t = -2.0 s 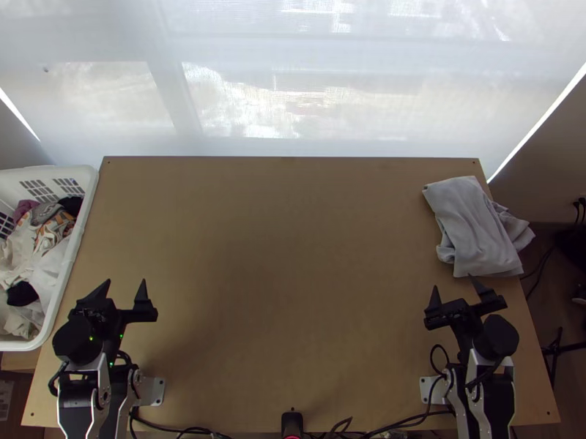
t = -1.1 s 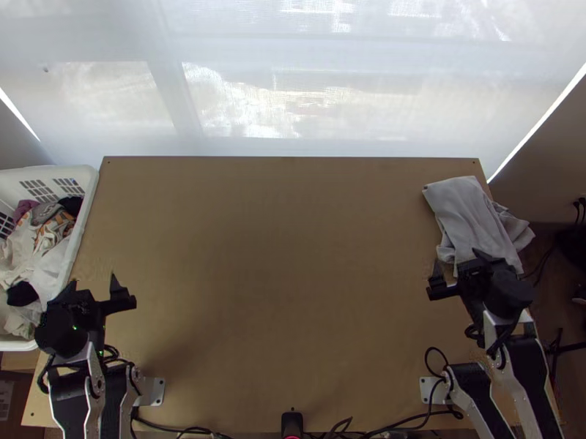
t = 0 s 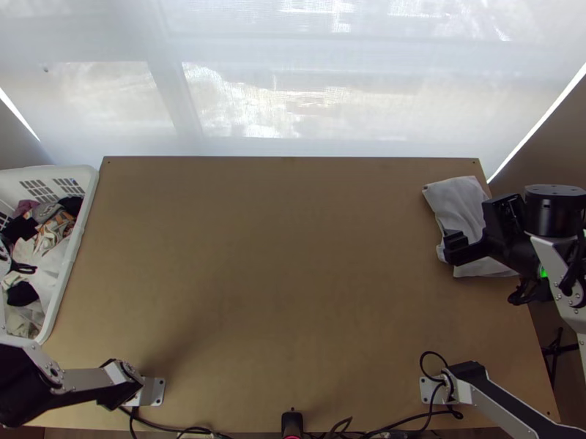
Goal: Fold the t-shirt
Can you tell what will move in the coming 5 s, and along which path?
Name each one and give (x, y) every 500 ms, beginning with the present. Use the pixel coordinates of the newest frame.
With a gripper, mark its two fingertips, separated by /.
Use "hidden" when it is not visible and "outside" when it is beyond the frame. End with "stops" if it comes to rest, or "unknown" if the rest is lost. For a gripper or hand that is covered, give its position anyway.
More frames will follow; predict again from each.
cream printed t-shirt: (29, 245) (29, 245) (29, 245) (30, 244) (30, 245) (29, 245) (25, 244) (50, 210) (121, 187) (212, 265) (220, 273)
robot's left gripper: outside/(23, 228) outside/(6, 242) outside/(9, 259) outside/(9, 268) (15, 265)/(16, 264) (1, 241)/(1, 241) outside outside (83, 70)/(83, 70) (276, 199)/(276, 199) (304, 262)/(309, 268)
robot's right gripper: (440, 231)/(484, 215) (439, 233)/(481, 217) (439, 239)/(480, 223) (442, 249)/(482, 232) (446, 250)/(487, 234) (451, 252)/(494, 235) (458, 249)/(503, 232) (460, 236)/(508, 215) (459, 233)/(506, 212) (459, 233)/(506, 214) (470, 232)/(519, 216)

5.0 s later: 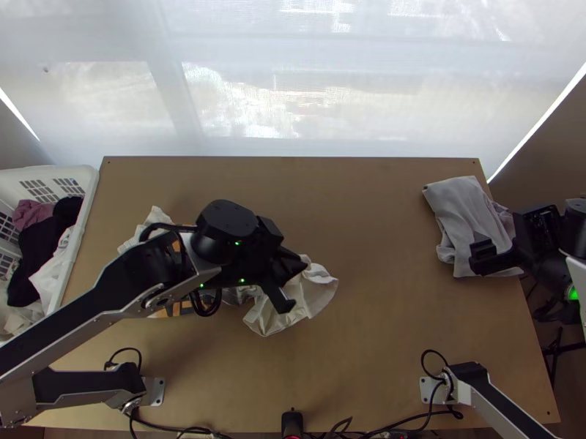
cream printed t-shirt: (220, 273) (229, 273) (229, 273) (229, 273) (229, 273) (230, 272) (237, 249) (256, 219) (275, 245) (266, 268) (255, 295)
robot's left gripper: (304, 262)/(309, 268) (179, 196)/(211, 211) (132, 221)/(164, 225) (127, 228)/(154, 229) (130, 229)/(150, 229) (144, 224)/(145, 224) (164, 164)/(164, 164) (184, 55)/(184, 55) (235, 160)/(235, 160) (244, 275)/(248, 284) (200, 241)/(227, 273)
robot's right gripper: (470, 232)/(519, 216) (469, 237)/(518, 220) (460, 242)/(507, 225) (456, 249)/(502, 232) (454, 252)/(499, 235) (454, 254)/(499, 237) (451, 241)/(496, 222) (451, 234)/(496, 214) (453, 234)/(499, 215) (453, 234)/(499, 214) (439, 231)/(482, 208)

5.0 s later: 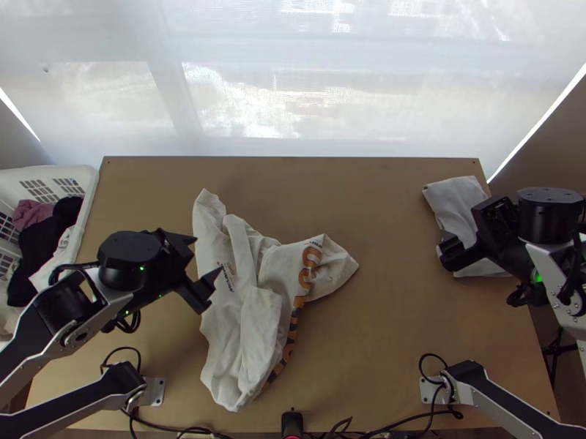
cream printed t-shirt: (255, 295) (255, 295) (255, 295) (255, 295) (255, 294) (255, 290) (258, 276) (271, 256) (280, 251) (289, 246) (295, 242)
robot's left gripper: (200, 241)/(227, 273) (153, 225)/(188, 242) (135, 234)/(170, 244) (130, 241)/(165, 248) (131, 245)/(166, 253) (136, 244)/(170, 253) (150, 245)/(182, 256) (168, 249)/(198, 264) (195, 264)/(219, 286) (219, 263)/(236, 290) (240, 270)/(253, 300)
robot's right gripper: (439, 231)/(482, 208) (380, 260)/(407, 225) (313, 289)/(327, 249) (269, 312)/(277, 274) (256, 319)/(262, 289) (261, 288)/(261, 287) (283, 237)/(283, 236) (330, 174)/(331, 174) (359, 150)/(359, 150) (365, 155)/(365, 154) (371, 158)/(372, 158)

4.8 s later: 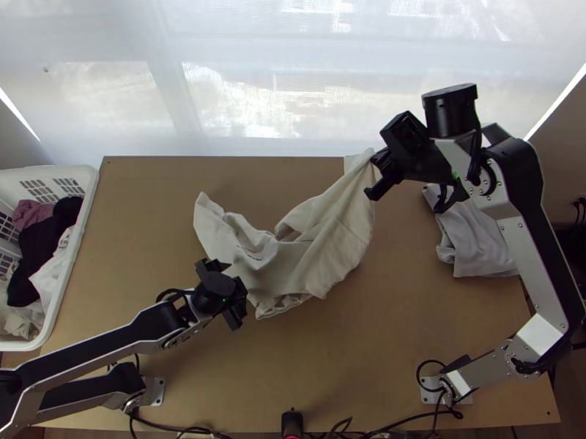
cream printed t-shirt: (294, 242) (296, 242) (297, 241) (298, 237) (287, 217) (266, 197) (265, 219) (283, 238) (292, 234) stops
robot's left gripper: (231, 266)/(246, 294) (251, 273)/(262, 303) (264, 279)/(274, 307) (266, 277)/(267, 278) (237, 208)/(238, 210) (161, 142)/(163, 143) (187, 149)/(189, 150) (257, 184)/(258, 185) (229, 182)/(254, 202) (227, 238)/(249, 263) (247, 234)/(267, 258)
robot's right gripper: (368, 157)/(369, 157) (376, 159)/(376, 158) (380, 160)/(381, 159) (384, 159)/(384, 159) (394, 151)/(394, 151) (401, 152)/(402, 152) (364, 220)/(364, 220) (354, 267)/(354, 267) (391, 236)/(391, 236) (404, 225)/(404, 225) (407, 225)/(407, 225)

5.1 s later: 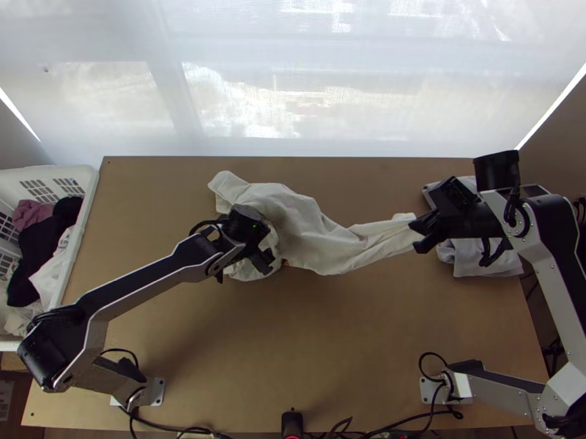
cream printed t-shirt: (295, 231) (298, 229) (299, 228) (296, 216) (291, 197) (281, 174) (245, 173) (220, 163) (233, 193) (270, 223) (293, 246)
robot's left gripper: (250, 229)/(270, 253) (261, 213)/(281, 234) (280, 226)/(294, 240) (283, 221)/(283, 221) (250, 188)/(250, 188) (162, 111)/(162, 111) (104, 85)/(104, 85) (35, 57)/(35, 57) (90, 101)/(90, 101) (162, 174)/(162, 174) (197, 212)/(197, 212)
robot's right gripper: (407, 224)/(408, 224) (408, 220)/(408, 220) (408, 214)/(408, 214) (410, 210)/(411, 210) (415, 198)/(415, 198) (443, 155)/(443, 155) (472, 153)/(472, 153) (498, 141)/(498, 141) (474, 172)/(475, 172) (472, 170)/(472, 170) (437, 182)/(437, 182)

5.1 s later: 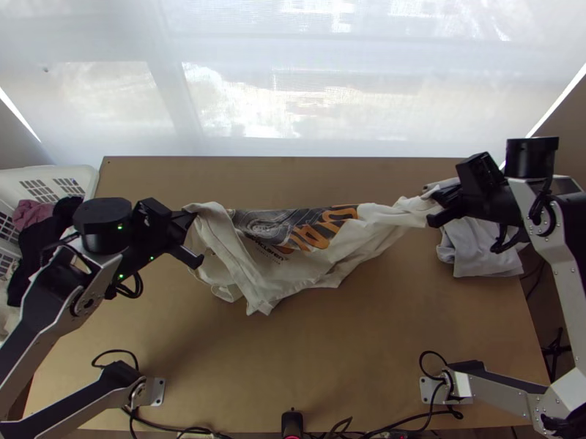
cream printed t-shirt: (294, 249) (286, 255) (286, 257) (286, 257) (286, 257) (287, 257) (288, 253) (296, 241) (301, 212) (306, 200) (315, 241)
robot's left gripper: (198, 215)/(198, 215) (192, 231)/(213, 245) (203, 269)/(224, 293) (236, 289)/(253, 316) (252, 293)/(264, 322) (266, 303)/(268, 307) (266, 274)/(266, 274) (234, 200)/(234, 200) (164, 123)/(164, 124) (92, 102)/(92, 103) (136, 175)/(136, 175)
robot's right gripper: (430, 192)/(430, 192) (414, 222)/(414, 222) (412, 223)/(412, 223) (415, 221)/(415, 221) (418, 220)/(418, 220) (421, 219)/(421, 219) (424, 219)/(424, 219) (439, 206)/(439, 206) (493, 168)/(493, 168) (574, 136)/(574, 136) (521, 144)/(521, 144)

